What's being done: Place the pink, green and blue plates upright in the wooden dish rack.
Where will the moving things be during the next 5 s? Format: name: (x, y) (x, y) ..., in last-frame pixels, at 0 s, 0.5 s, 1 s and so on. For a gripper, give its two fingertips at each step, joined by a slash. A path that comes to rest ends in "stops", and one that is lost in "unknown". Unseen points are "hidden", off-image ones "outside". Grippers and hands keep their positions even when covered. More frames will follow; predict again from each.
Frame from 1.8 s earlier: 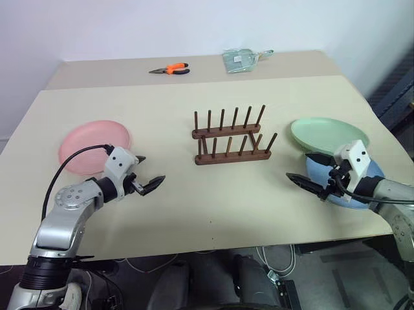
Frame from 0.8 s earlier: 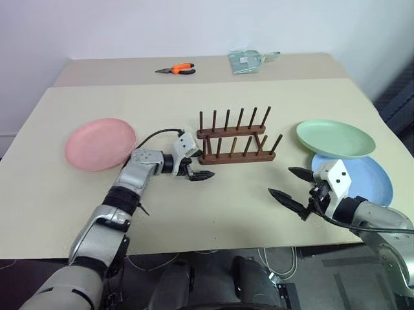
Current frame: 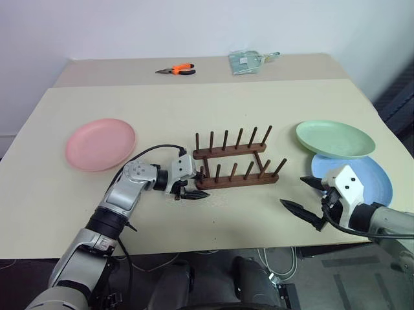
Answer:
wooden dish rack: (236, 161) (239, 159) (233, 146) (229, 139) (232, 139) (234, 139) (232, 139) stops
pink plate: (100, 145) (105, 143) (98, 146) (94, 147) (107, 142) (145, 115) (198, 88) (250, 61) (266, 73) (268, 94) (270, 116)
left gripper: (205, 176)/(211, 195) (210, 183)/(215, 193) (201, 172)/(208, 180) (127, 149)/(132, 157) (85, 142)/(89, 149) (104, 120)/(110, 126) (106, 95)/(122, 97) (107, 70)/(134, 67) (155, 111)/(179, 121) (182, 137)/(201, 154) (208, 163)/(223, 187)
right gripper: (299, 178)/(279, 200) (282, 175)/(268, 188) (269, 167)/(261, 175) (257, 161)/(246, 178) (255, 153)/(239, 177) (254, 129)/(240, 156) (259, 113)/(246, 130) (264, 97)/(252, 103) (288, 100)/(273, 108) (318, 107)/(296, 122) (347, 113)/(319, 136)

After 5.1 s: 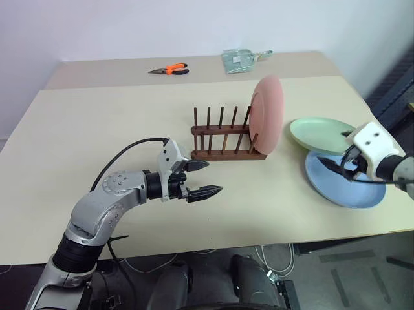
pink plate: (267, 115) (267, 115) (268, 115) (268, 115) (271, 115) (272, 116) stops
green plate: (329, 136) (336, 128) (370, 29) (252, 71) (248, 86) (257, 68) (256, 92) (243, 113) stops
blue plate: (345, 176) (350, 170) (346, 175) (346, 175) (346, 175) (346, 175) (346, 175) (348, 176) (354, 117) (360, 57) (317, 5)
left gripper: (210, 164)/(224, 187) (208, 163)/(222, 187) (203, 161)/(217, 183) (195, 159)/(210, 180) (196, 158)/(211, 179) (196, 158)/(211, 179) (197, 158)/(212, 180) (198, 161)/(213, 181) (199, 163)/(214, 183) (201, 165)/(214, 186) (201, 165)/(215, 187)
right gripper: (341, 134)/(316, 157) (338, 139)/(330, 150) (365, 43)/(356, 43) (258, 72)/(249, 72) (251, 88)/(242, 89) (258, 71)/(249, 72) (256, 92)/(247, 92) (302, 41)/(271, 59) (329, 27)/(306, 38) (357, 12)/(341, 17) outside

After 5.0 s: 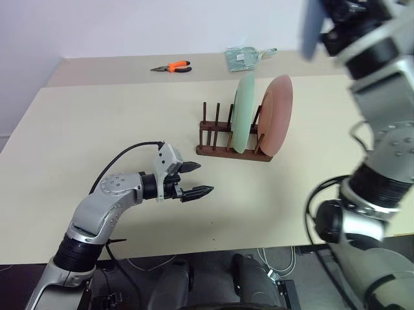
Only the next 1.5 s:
blue plate: (317, 5) (239, 56) (208, 88) (204, 107)
left gripper: (201, 165)/(215, 187) (193, 165)/(207, 186) (190, 165)/(204, 185) (190, 165)/(204, 185)
right gripper: outside (213, 45)/(203, 46) (213, 56)/(204, 57) (219, 63)/(197, 61)

